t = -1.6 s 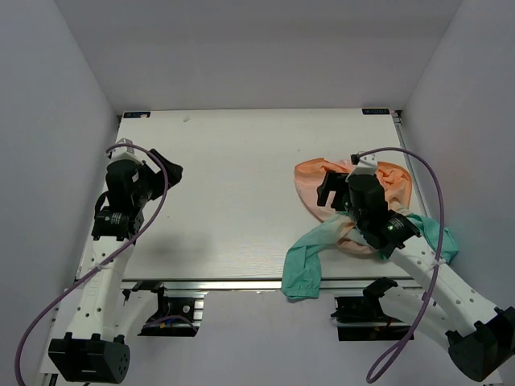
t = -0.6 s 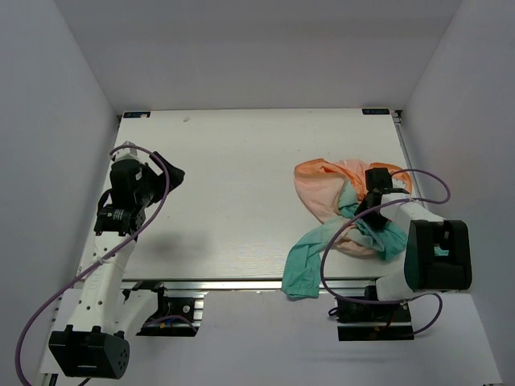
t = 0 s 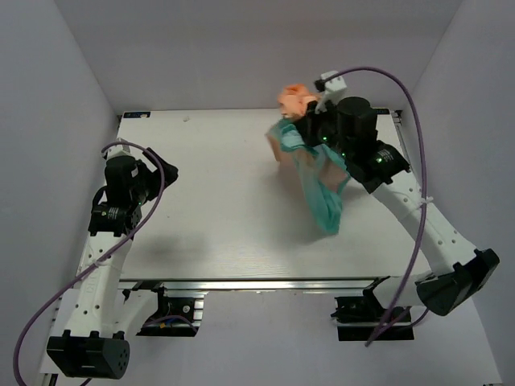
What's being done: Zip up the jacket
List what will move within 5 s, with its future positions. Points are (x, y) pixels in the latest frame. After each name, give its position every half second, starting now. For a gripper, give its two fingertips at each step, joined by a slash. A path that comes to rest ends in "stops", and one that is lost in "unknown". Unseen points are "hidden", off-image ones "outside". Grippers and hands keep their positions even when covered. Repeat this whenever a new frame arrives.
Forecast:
orange and teal jacket: (312, 158) (284, 177) (255, 197) (229, 214) (230, 214) (231, 214) (238, 214) (246, 210) (261, 194) (267, 177) (268, 175)
robot's left gripper: (153, 185)/(175, 168) (141, 193)/(163, 174) (170, 215)/(191, 200) (196, 222)/(218, 213) (192, 242)/(216, 233) (200, 247)/(225, 241) (223, 255)/(249, 251) (237, 223)/(237, 223) (181, 89)/(181, 89) (156, 110)/(156, 110) (159, 94)/(159, 94)
robot's right gripper: (298, 122)/(298, 122) (296, 195)/(321, 188) (299, 208)/(324, 202) (287, 225)/(309, 219) (290, 223)/(295, 223) (298, 186)/(298, 186) (300, 180)/(300, 180) (317, 174)/(317, 174) (368, 60)/(368, 60) (378, 59)/(378, 59) (334, 50)/(334, 50)

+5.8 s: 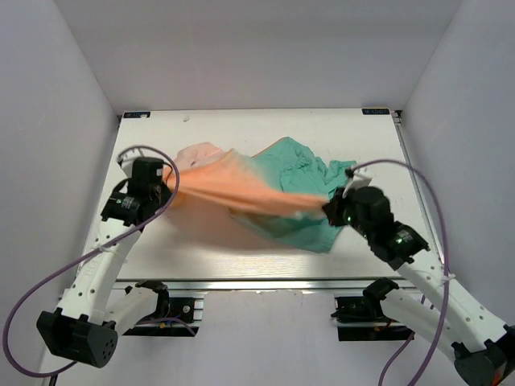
orange and teal jacket: (262, 193) (252, 204) (248, 208) (249, 205) (253, 210) (263, 219) (270, 221) stops
robot's left gripper: (163, 194)/(164, 193) (151, 228)/(175, 211) (177, 229)/(200, 216) (199, 236)/(223, 228) (201, 246)/(225, 240) (195, 248)/(221, 240) (178, 189)/(200, 176) (182, 160)/(204, 159) (192, 169)/(192, 169) (200, 147)/(200, 147) (177, 177)/(199, 173)
robot's right gripper: (324, 206)/(324, 206) (314, 232)/(338, 233) (305, 190)/(329, 190) (314, 176)/(314, 176) (343, 127)/(343, 127) (357, 197)/(381, 205) (309, 191)/(332, 190) (308, 208)/(331, 207) (310, 208)/(333, 207) stops

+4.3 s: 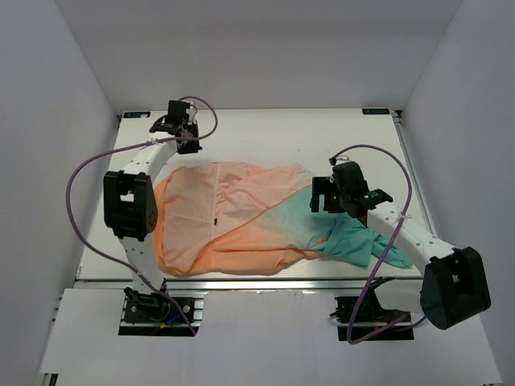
orange and teal jacket: (270, 221) (270, 221) (270, 221) (270, 219) (284, 223) (294, 227) (294, 228) (299, 235) (283, 207) (272, 192) (269, 196)
robot's left gripper: (196, 151)/(196, 151) (181, 166)/(205, 163) (185, 172)/(192, 171) (190, 156)/(190, 156) (254, 244)/(254, 244) (234, 244)/(234, 244) (210, 251)/(210, 251) (207, 253)/(207, 253) (209, 222)/(209, 222) (214, 233)/(214, 233) (219, 250)/(219, 250)
robot's right gripper: (311, 204)/(334, 204) (312, 205)/(336, 205) (313, 206)/(336, 206) (314, 204)/(338, 205) (322, 200)/(346, 203) (300, 180)/(324, 179) (286, 167)/(308, 164) (296, 193)/(296, 193) (306, 111)/(306, 111) (319, 191)/(340, 192) (265, 166)/(281, 155)

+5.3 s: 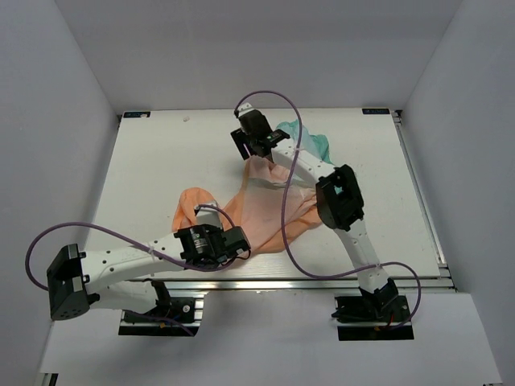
orange and teal jacket: (269, 196) (269, 196) (269, 196) (269, 193) (267, 189) (260, 195) (252, 179) (245, 180) (247, 182) (246, 186) (254, 206)
robot's left gripper: (220, 251)/(220, 251) (219, 251)/(219, 251) (216, 252)/(216, 252) (216, 245)/(216, 245) (200, 189)/(200, 189) (185, 182)/(185, 182) (141, 128)/(141, 128) (156, 198)/(163, 193) (173, 193)/(196, 178) (192, 206)/(214, 196) (226, 142)/(246, 135)
robot's right gripper: (248, 151)/(266, 141) (257, 158)/(264, 155) (247, 159)/(261, 155) (254, 148)/(254, 148) (335, 94)/(335, 94) (334, 164)/(334, 164) (288, 61)/(288, 61) (303, 172)/(325, 171) (297, 145)/(321, 145) (295, 182)/(315, 180) (261, 284)/(274, 270)

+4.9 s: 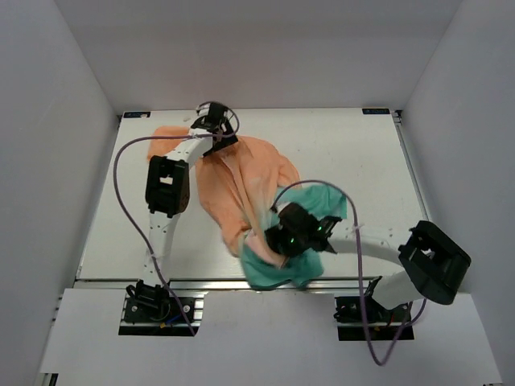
orange and teal jacket: (253, 205) (255, 211) (254, 217) (254, 219) (262, 205) (271, 184) (271, 177) (271, 177) (272, 178) (273, 178) (243, 211)
robot's left gripper: (212, 153)/(231, 144) (261, 143)/(282, 143) (186, 120)/(207, 109) (214, 202)/(235, 194) (217, 183)/(238, 174) (199, 148)/(219, 139) (203, 154)/(223, 148) (235, 201)/(258, 197) (258, 198)/(280, 194) (265, 192)/(265, 192) (195, 250)/(210, 247)
robot's right gripper: (270, 259)/(287, 251) (250, 267)/(264, 249) (292, 241)/(316, 230) (278, 241)/(290, 229) (319, 204)/(319, 204) (374, 200)/(374, 200) (336, 181)/(356, 184) (312, 203)/(330, 195) (341, 186)/(341, 186) (344, 193)/(344, 193) (311, 224)/(311, 224)

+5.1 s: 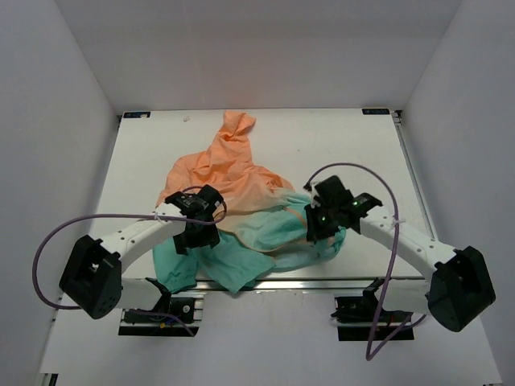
orange and teal jacket: (240, 216) (241, 216) (241, 215) (241, 214) (240, 212) (240, 209) (240, 209) (240, 208) (240, 199) (240, 192) (240, 186)
robot's left gripper: (186, 252)/(210, 246) (169, 213)/(191, 199) (175, 204)/(185, 196) (176, 198)/(182, 193) (175, 194)/(180, 190) (173, 189)/(177, 186) (174, 187)/(177, 185) (175, 187)/(176, 186) (175, 177)/(175, 177) (181, 156)/(189, 150) (181, 169)/(201, 158)
robot's right gripper: (307, 239)/(309, 238) (270, 215)/(283, 204) (230, 197)/(237, 183) (230, 180)/(239, 168) (232, 173)/(232, 173) (257, 156)/(257, 156) (232, 164)/(241, 152) (242, 156)/(242, 156) (284, 133)/(284, 133) (290, 124)/(302, 117) (275, 161)/(296, 149)

